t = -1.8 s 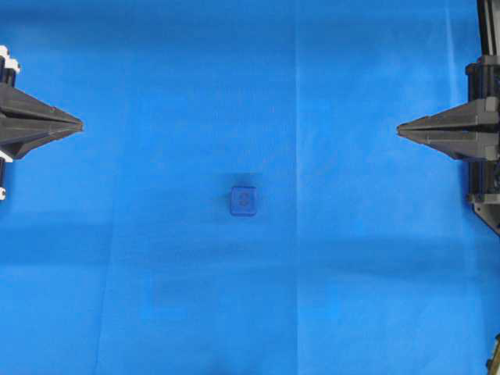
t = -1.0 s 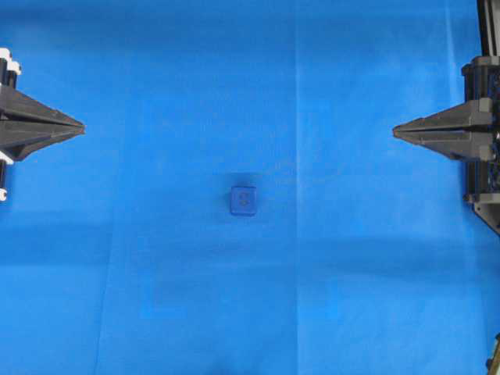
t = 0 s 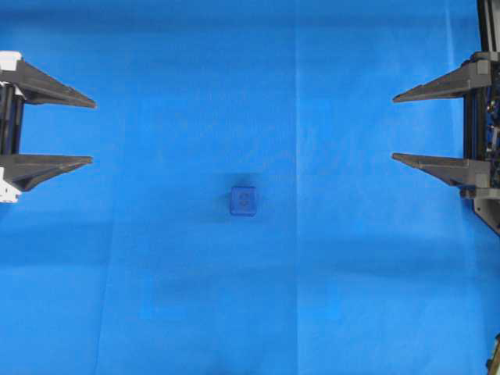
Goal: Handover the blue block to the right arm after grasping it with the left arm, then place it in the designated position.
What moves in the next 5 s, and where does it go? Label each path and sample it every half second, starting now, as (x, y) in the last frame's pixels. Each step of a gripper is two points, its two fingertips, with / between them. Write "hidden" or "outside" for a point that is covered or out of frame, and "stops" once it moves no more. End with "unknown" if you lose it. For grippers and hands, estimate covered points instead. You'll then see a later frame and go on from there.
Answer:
left gripper: (96, 105)/(92, 160) (163, 111)/(162, 165) (253, 125)/(251, 180) (268, 130)/(266, 183) (260, 150)/(259, 197) (245, 156)/(245, 205) (245, 158)/(245, 205) (245, 158)/(245, 205) (245, 158)/(245, 205) (247, 161)/(247, 207) (246, 169)/(247, 213)
right gripper: (392, 100)/(391, 155) (388, 99)/(387, 155) (386, 98)/(384, 155) (385, 98)/(384, 155) (385, 98)/(384, 155) (384, 100)/(383, 156) (383, 101)/(382, 156) (382, 101)/(382, 156) (382, 101)/(381, 156) (382, 101)/(381, 157) (378, 103)/(378, 158)

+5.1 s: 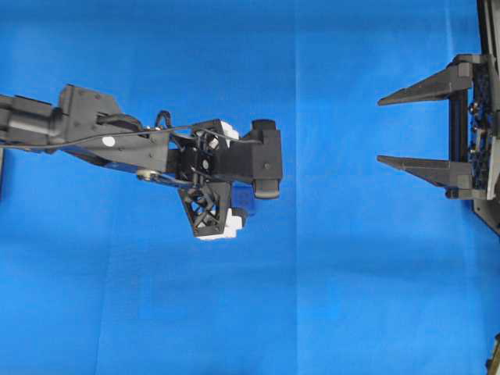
blue block: (243, 201) (243, 201) (243, 201) (243, 200) (242, 199) (246, 190) (248, 179) (245, 173) (245, 173) (244, 171) (238, 164)
left gripper: (246, 172)/(247, 215) (246, 176)/(247, 218) (245, 180)/(246, 221) (244, 183)/(245, 218) (243, 185)/(244, 213) (250, 174)/(251, 206) (252, 160)/(254, 197) (251, 154)/(252, 191) (251, 154)/(252, 191) (249, 152)/(251, 191) (242, 144)/(246, 187)

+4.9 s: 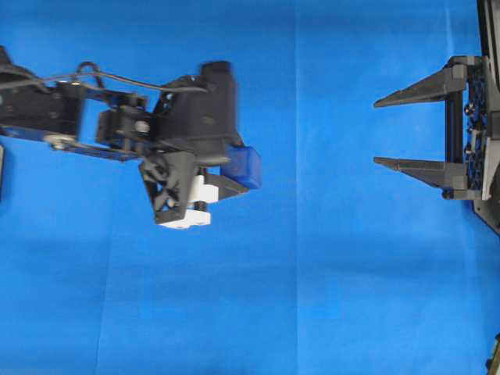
blue block: (241, 166) (227, 156) (218, 152) stops
left gripper: (245, 147)/(248, 189) (232, 134)/(235, 180) (223, 130)/(227, 178) stops
right gripper: (374, 105)/(373, 159) (373, 104)/(373, 159) (373, 104)/(373, 159) (373, 104)/(373, 159) (376, 101)/(373, 157) (378, 107)/(372, 154) (376, 135)/(368, 161) (372, 137)/(364, 163) (368, 139)/(361, 164) (362, 141)/(356, 166) (290, 144)/(294, 168)

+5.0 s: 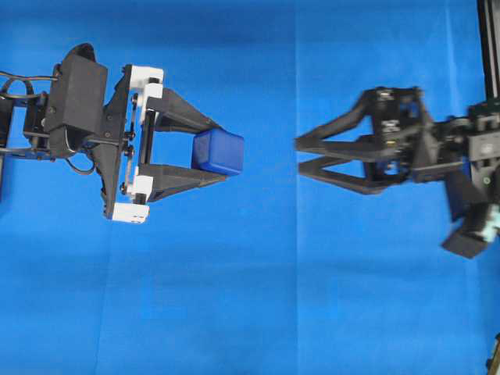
blue block: (218, 152) (218, 152) (218, 153) (217, 153) (217, 153) (217, 154) (232, 150) (280, 143) (306, 140) stops
left gripper: (223, 130)/(227, 178) (223, 130)/(227, 178) (223, 130)/(226, 178) (223, 130)/(226, 178) (224, 128)/(226, 179) (228, 123)/(227, 181) (225, 121)/(222, 177) (218, 120)/(216, 176) stops
right gripper: (295, 144)/(298, 168) (221, 145)/(235, 170) (209, 144)/(228, 169) (198, 143)/(223, 169) (191, 142)/(220, 168) (191, 141)/(220, 168) (207, 135)/(236, 164) (257, 125)/(284, 159) (283, 119)/(309, 155) (285, 116)/(306, 159) (286, 113)/(296, 163)

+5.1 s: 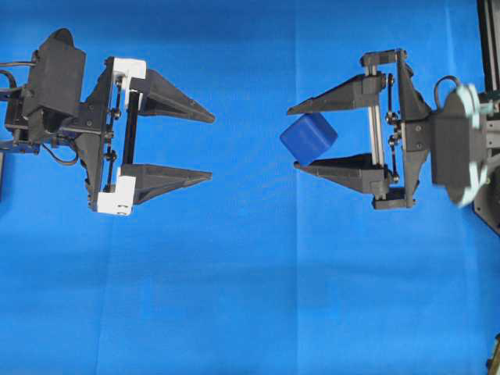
blue block: (309, 138) (312, 134) (314, 135) (316, 136) (319, 137) (327, 141) (334, 145) (332, 150) (309, 171) (266, 197) (243, 202)
right gripper: (287, 112)/(294, 164) (292, 109)/(296, 163) (295, 110)/(298, 163) (297, 112)/(300, 164) (301, 114)/(303, 165) (309, 118)/(310, 168) (318, 123)/(318, 170) (316, 127)/(316, 175) (293, 149)/(296, 194) (252, 178)/(256, 219) (232, 183)/(235, 222)

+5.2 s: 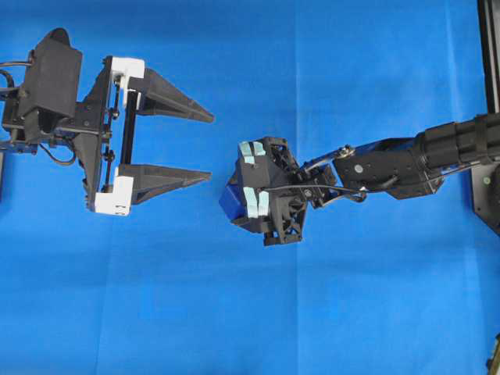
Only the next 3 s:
blue block: (237, 202) (242, 204) (255, 209) stops
right gripper: (227, 183)/(230, 222) (225, 182)/(228, 224) (224, 179)/(225, 220) (238, 156)/(238, 201) (267, 129)/(264, 180) (288, 118)/(287, 172) (301, 112)/(299, 168)

